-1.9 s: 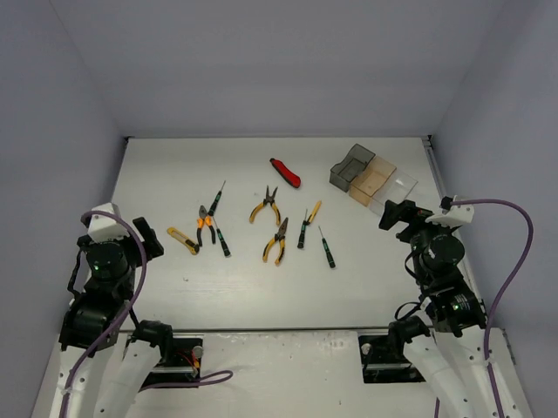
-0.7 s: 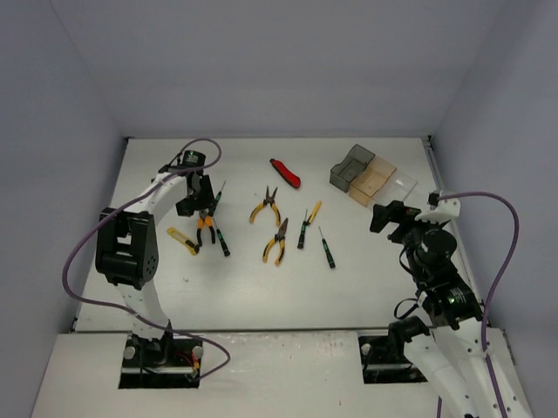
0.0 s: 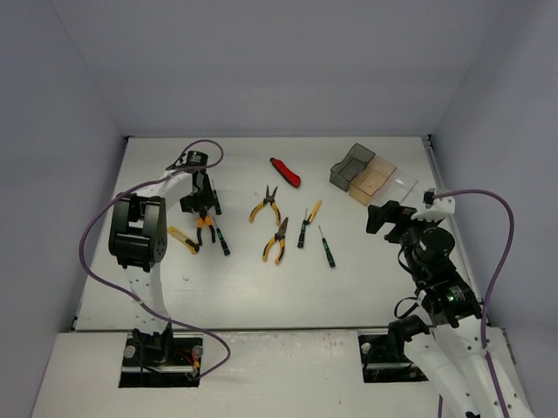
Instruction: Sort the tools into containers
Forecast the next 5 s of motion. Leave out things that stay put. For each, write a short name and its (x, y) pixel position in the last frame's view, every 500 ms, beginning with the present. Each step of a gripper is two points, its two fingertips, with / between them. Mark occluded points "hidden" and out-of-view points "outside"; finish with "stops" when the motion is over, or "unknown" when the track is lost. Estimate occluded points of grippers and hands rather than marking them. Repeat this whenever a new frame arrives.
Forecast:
orange and black pliers: (205, 224) (205, 224) (205, 227) (204, 230) (208, 232) (229, 228) (247, 222) (254, 222) (257, 224) (261, 222) (280, 212)
robot's left gripper: (195, 211)/(206, 209) (198, 213)/(208, 210) (203, 213)/(209, 211) (205, 213)/(207, 213) (201, 220)/(205, 219) (213, 212)/(217, 210) (242, 205)/(245, 203) (250, 204)/(253, 202) (252, 205)/(255, 203) (253, 205)/(257, 203) (242, 206)/(258, 198)
robot's right gripper: (370, 206)/(401, 211) (365, 207)/(396, 211) (365, 207)/(396, 211) (365, 207)/(395, 211) (353, 213)/(383, 214) (318, 221)/(342, 218) (261, 227)/(282, 220) (248, 226)/(267, 220) (249, 226)/(261, 222) (251, 227)/(255, 225) (259, 225)/(261, 224)

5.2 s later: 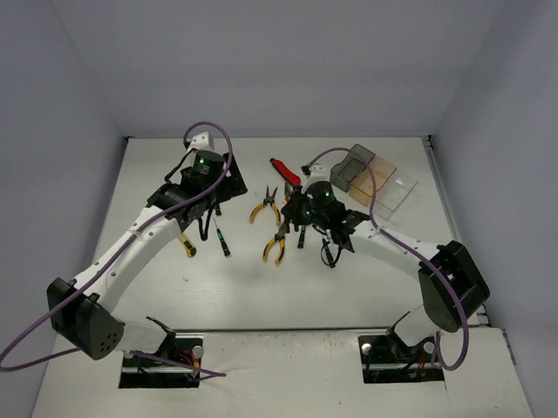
orange and black pliers: (290, 207) (380, 187) (397, 189) (395, 192) (394, 196) stops
robot's left gripper: (217, 190)/(240, 182) (172, 199)/(199, 195) (161, 213)/(187, 209) (163, 214)/(189, 209) (165, 214)/(191, 210) (169, 215)/(194, 211) stops
robot's right gripper: (286, 210)/(287, 210) (385, 182)/(386, 183) (396, 189)/(398, 190) (393, 191)/(395, 192) (388, 185)/(396, 192) (376, 164)/(392, 172) (293, 208)/(314, 212) (280, 223)/(295, 225) (282, 227)/(292, 228) (280, 233)/(284, 233) (278, 236)/(282, 236)

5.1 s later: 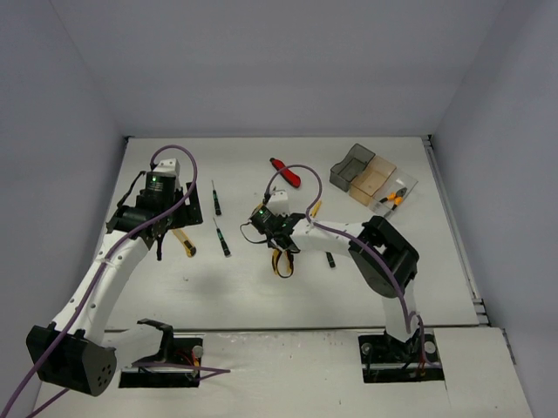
large yellow needle-nose pliers: (282, 251) (309, 227) (365, 197) (398, 187) (395, 189) stops
small yellow needle-nose pliers: (265, 207) (265, 207) (265, 207) (265, 207) (265, 207) (265, 207) (265, 207) (266, 208) (270, 215) (273, 222) (290, 250)
robot's right gripper: (280, 238)/(284, 237) (300, 215)/(304, 215) (382, 183)/(385, 185) (408, 174)/(412, 176) (400, 181)/(403, 184) (401, 167)/(415, 176) (307, 168)/(326, 170) (267, 189)/(287, 191) (268, 193)/(280, 194) (274, 207)/(278, 207) (284, 235)/(288, 234)

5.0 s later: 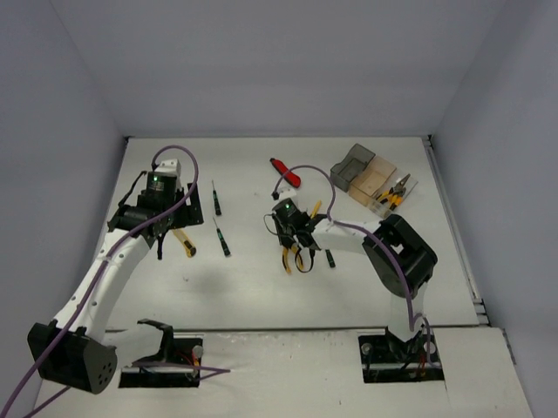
small yellow needle-nose pliers: (291, 252) (292, 254) (292, 255) (307, 233) (379, 193) (398, 190) stops
robot's right gripper: (285, 236)/(288, 235) (281, 242)/(289, 240) (286, 244)/(289, 243) (295, 221)/(299, 220) (402, 167)/(406, 169) (412, 179)/(414, 182) (410, 178)/(413, 181) (401, 171)/(414, 180) (345, 207)/(360, 210) (322, 249)/(336, 249) (329, 254)/(330, 254)

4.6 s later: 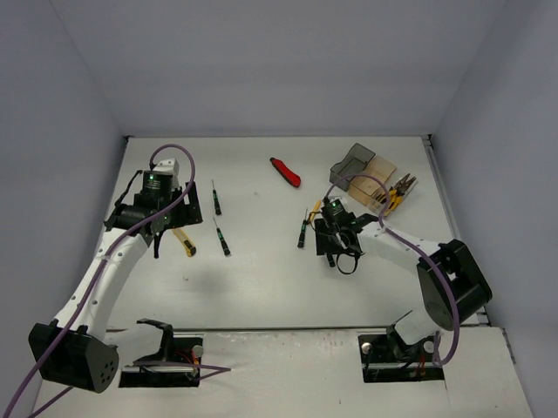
black and green screwdriver: (303, 233) (303, 233) (303, 233) (303, 233) (303, 233) (303, 233) (303, 233) hidden hidden hidden (364, 179)
black and green screwdriver: (328, 251) (330, 248) (345, 219) (361, 190) (367, 180) (367, 182) hidden hidden (367, 182) stops
robot's right gripper: (323, 253)/(337, 252) (328, 253)/(330, 253) (355, 189)/(358, 190) (370, 173)/(372, 175) (365, 180)/(367, 182) (362, 178)/(370, 184) (334, 180)/(343, 184) (301, 228)/(310, 230) (298, 236)/(300, 236) (326, 196)/(328, 196) (365, 180)/(367, 181)

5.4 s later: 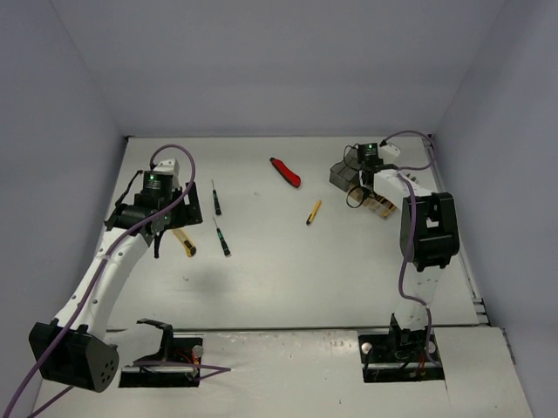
black and green screwdriver: (222, 240) (222, 240) (222, 240) (222, 241) (230, 236) (263, 215) (284, 216) (291, 218) (307, 206) (341, 186) (373, 171)
robot's left gripper: (173, 219)/(198, 215) (180, 228)/(204, 223) (209, 250)/(225, 246) (217, 249)/(227, 246) (228, 247)/(230, 247) (266, 226)/(267, 226) (282, 231)/(284, 231) (288, 235)/(289, 236) (278, 231)/(292, 235) (207, 214)/(230, 211) (185, 229)/(209, 225)
robot's right gripper: (362, 185)/(364, 187) (365, 165)/(377, 172) (350, 197)/(364, 201) (349, 230)/(362, 233) (339, 234)/(352, 237) (313, 225)/(326, 224) (291, 223)/(302, 220) (283, 220)/(291, 218) (285, 218)/(286, 218) (350, 169)/(352, 170) (369, 174)/(370, 175)

